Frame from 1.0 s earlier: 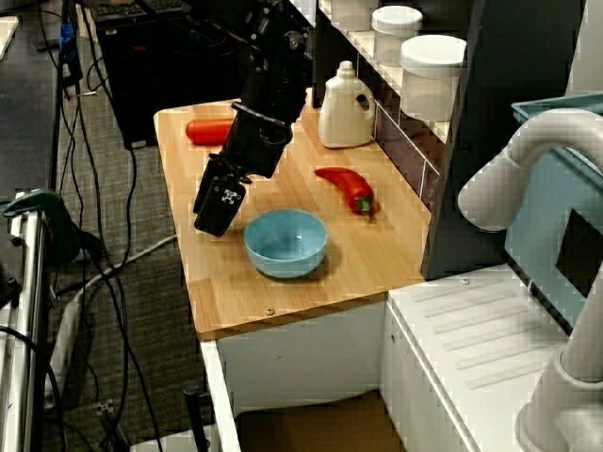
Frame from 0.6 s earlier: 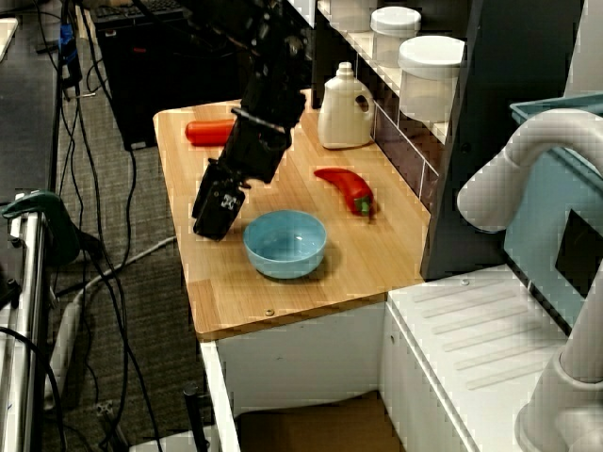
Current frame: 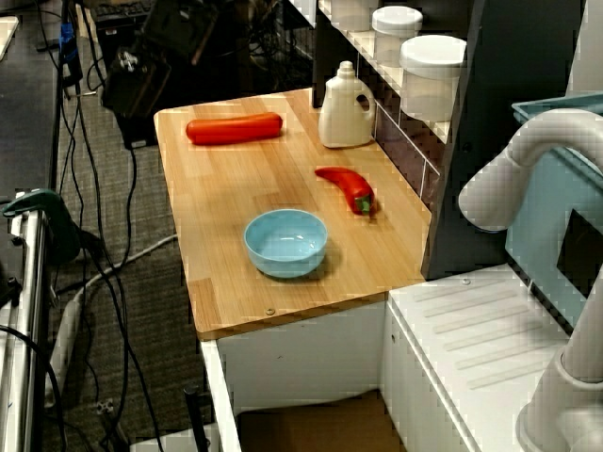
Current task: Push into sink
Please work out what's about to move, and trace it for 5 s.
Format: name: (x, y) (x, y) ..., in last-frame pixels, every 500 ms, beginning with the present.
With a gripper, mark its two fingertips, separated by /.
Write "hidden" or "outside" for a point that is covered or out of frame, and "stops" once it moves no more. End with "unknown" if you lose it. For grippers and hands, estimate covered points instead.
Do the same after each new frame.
black robot gripper: (122, 114)/(110, 102) (161, 139)/(150, 122) (202, 157)/(191, 138) (216, 166)/(204, 149) (232, 194)/(219, 177) (247, 222)/(233, 204) (258, 244)/(244, 224) (272, 246)/(257, 225) (279, 250)/(269, 227) (295, 266)/(281, 240) (314, 298)/(296, 259)

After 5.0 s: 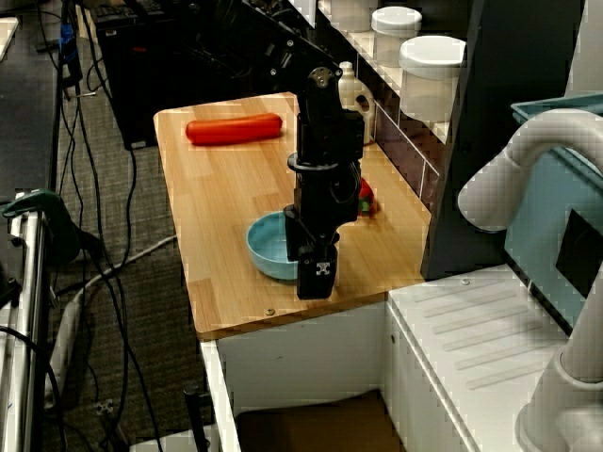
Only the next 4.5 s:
light blue bowl: (288, 246) (316, 325) (343, 404) (355, 439) stops
black robot gripper: (314, 298)/(296, 259) (334, 362)/(306, 335) (355, 426)/(317, 410) (364, 450)/(322, 443) stops

